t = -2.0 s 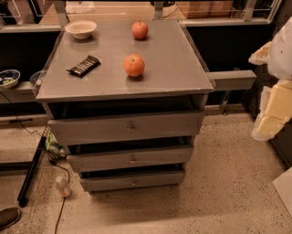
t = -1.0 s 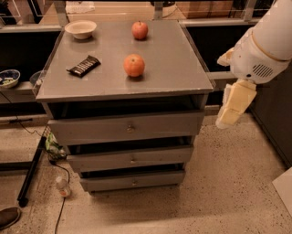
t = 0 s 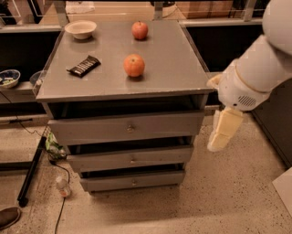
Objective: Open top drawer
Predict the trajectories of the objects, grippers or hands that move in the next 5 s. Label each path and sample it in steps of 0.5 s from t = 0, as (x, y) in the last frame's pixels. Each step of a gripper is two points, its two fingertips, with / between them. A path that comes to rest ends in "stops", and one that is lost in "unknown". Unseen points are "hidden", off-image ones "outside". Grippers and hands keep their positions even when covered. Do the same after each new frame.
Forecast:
robot gripper: (213, 149)/(208, 84) (203, 153)/(199, 94) (201, 155)/(198, 96) (193, 153)/(193, 97) (187, 151)/(189, 97) (179, 152)/(183, 101) (168, 147)/(174, 101) (165, 146)/(171, 103) (163, 146)/(169, 104) (161, 147)/(166, 106) (164, 149)/(166, 109)

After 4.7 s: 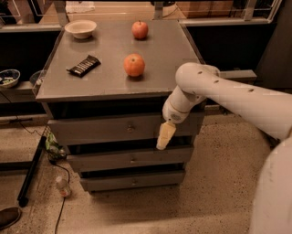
grey wooden drawer: (127, 120) (127, 122) (127, 124) (127, 125) (127, 125) (127, 125) (127, 125) (127, 125) (127, 125) (127, 126) (127, 129)
robot gripper: (160, 148)/(164, 107) (166, 150)/(167, 110) (172, 153)/(170, 113) (175, 154)/(174, 114) (171, 151)/(174, 111) (165, 148)/(170, 108) (162, 149)/(167, 109) (162, 150)/(166, 112) (161, 150)/(165, 116) (161, 146)/(163, 120) (162, 142)/(163, 127)

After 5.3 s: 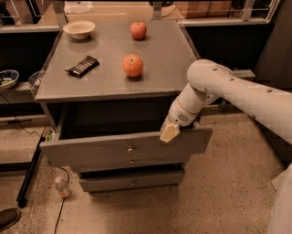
grey wooden drawer: (127, 131) (127, 132) (127, 132) (128, 134) (128, 137) (128, 139) stops
robot gripper: (163, 140)/(162, 132) (163, 142)/(162, 133) (163, 142)/(162, 133) (167, 143)/(164, 135) (172, 147)/(169, 139) (175, 151)/(172, 143) (175, 151)/(172, 143) (175, 154)/(173, 141) (175, 160)/(175, 134) (178, 166)/(179, 126) (175, 170)/(177, 129)

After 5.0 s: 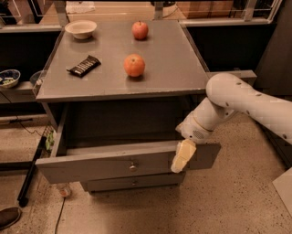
grey wooden drawer: (128, 139) (128, 139) (128, 139) (128, 140) (128, 141) (128, 142) (128, 144) (127, 145) (128, 147) (128, 149) (128, 150)
robot gripper: (175, 170)/(177, 129) (175, 173)/(177, 132) (174, 168)/(175, 138) (173, 163)/(174, 145) (175, 161)/(174, 146) (177, 163)/(175, 148) (178, 165)/(176, 149) (180, 168)/(177, 152) (181, 170)/(179, 154) (182, 172)/(181, 157) (186, 173)/(184, 160)

